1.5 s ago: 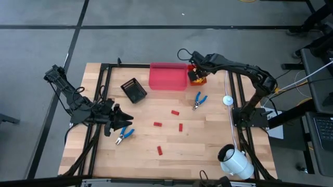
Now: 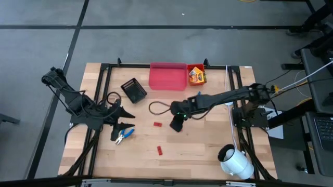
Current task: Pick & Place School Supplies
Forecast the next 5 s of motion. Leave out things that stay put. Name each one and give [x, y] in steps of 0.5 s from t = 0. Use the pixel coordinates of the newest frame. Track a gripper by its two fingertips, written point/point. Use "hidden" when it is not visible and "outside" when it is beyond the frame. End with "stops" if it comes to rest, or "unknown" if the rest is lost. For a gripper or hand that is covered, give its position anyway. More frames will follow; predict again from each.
small red brick: hidden hidden hidden hidden hidden hidden hidden hidden [159, 111] [154, 112] [151, 118]
robot's left gripper: [135, 117]/[135, 125] [134, 120]/[134, 126] [135, 121]/[134, 128] [135, 120]/[135, 127] [135, 120]/[135, 127] [135, 120]/[135, 127] [135, 120]/[135, 127] [135, 120]/[135, 127] [135, 118]/[135, 125] [138, 112]/[139, 118] [145, 109]/[146, 116]
robot's right gripper: [173, 121]/[175, 117] [170, 117]/[172, 115] [172, 115]/[175, 113] [175, 116]/[177, 113] [174, 113]/[176, 111] [173, 113]/[175, 111] [174, 113]/[176, 110] [175, 113]/[176, 110] [167, 111]/[168, 111] [150, 115]/[150, 114] [149, 118]/[149, 118]

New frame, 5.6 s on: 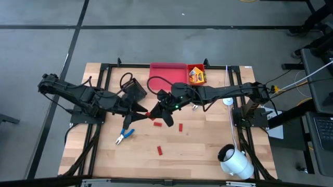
small red brick: [150, 116] [150, 116] [150, 116] [150, 116] hidden hidden hidden hidden hidden [133, 96] [133, 97]
robot's left gripper: [148, 111]/[148, 117] [148, 114]/[148, 116] [148, 115]/[148, 115] [148, 115]/[148, 115] [148, 116]/[148, 116] [137, 107]/[137, 107] [134, 94]/[134, 94] [132, 85]/[132, 85] [129, 85]/[133, 85] [129, 86]/[135, 87] [140, 109]/[139, 114]
robot's right gripper: [148, 117]/[148, 117] [148, 117]/[148, 116] [148, 116]/[148, 116] [147, 120]/[147, 114] [147, 120]/[147, 113] [150, 112]/[150, 104] [157, 110]/[159, 102] [163, 111]/[164, 103] [163, 111]/[164, 103] [162, 111]/[164, 103] [170, 119]/[172, 111]

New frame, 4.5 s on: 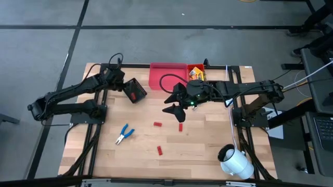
robot's left gripper: [129, 86]/[135, 87] [140, 109]/[139, 114] [149, 123]/[148, 129] [156, 127]/[154, 133] [157, 123]/[156, 129] [157, 124]/[156, 129] [157, 124]/[156, 129] [158, 120]/[157, 125] [158, 121]/[157, 124] [159, 120]/[159, 120] [132, 94]/[132, 94]
robot's right gripper: [162, 111]/[164, 103] [170, 119]/[172, 111] [173, 123]/[175, 115] [173, 128]/[177, 120] [176, 129]/[180, 121] [177, 129]/[181, 122] [177, 129]/[181, 121] [176, 128]/[181, 121] [176, 127]/[181, 119] [176, 127]/[181, 119] [176, 123]/[180, 116]

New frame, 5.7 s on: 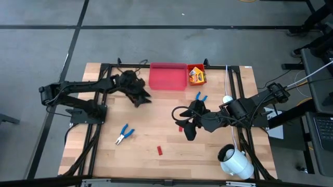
robot's left gripper: [150, 97]/[151, 102] [161, 126]/[160, 130] [175, 127]/[174, 130] [176, 124]/[176, 128] [157, 95]/[158, 100] [147, 91]/[148, 96] [147, 94]/[148, 99] [147, 95]/[148, 100] [146, 94]/[147, 99] [144, 92]/[146, 97] [144, 92]/[146, 97]
robot's right gripper: [176, 122]/[180, 115] [175, 121]/[180, 114] [177, 124]/[181, 117] [176, 124]/[180, 117] [191, 141]/[196, 135] [176, 130]/[182, 130] stops

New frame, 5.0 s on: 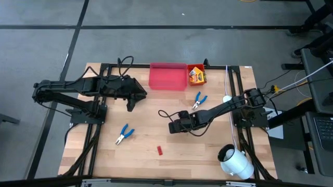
robot's right gripper: [175, 129]/[180, 128] [176, 129]/[181, 129] [176, 128]/[181, 128] [178, 128]/[183, 127] [179, 128]/[184, 127] stops

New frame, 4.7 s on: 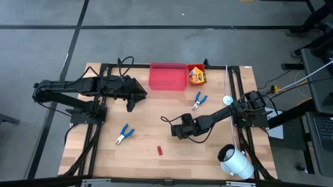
small red brick: hidden hidden [161, 114] [156, 112] [151, 110] [149, 109] [147, 108] hidden hidden [137, 99] [137, 99]
robot's left gripper: [144, 93]/[146, 97] [144, 93]/[146, 97] [141, 94]/[143, 98] [142, 100]/[143, 103] [145, 103]/[147, 105] [148, 105]/[148, 107] [148, 107]/[148, 108] [136, 93]/[136, 93] [135, 89]/[136, 89] [136, 88]/[141, 91] [139, 114]/[138, 119]
robot's right gripper: [179, 131]/[182, 130] [176, 129]/[176, 129] [162, 116]/[162, 116] [150, 108]/[150, 108] [150, 107]/[150, 107] [150, 107]/[150, 107] [149, 107]/[149, 107] [149, 109]/[155, 105] [151, 112]/[156, 108] [151, 113]/[156, 109] [159, 141]/[163, 136]

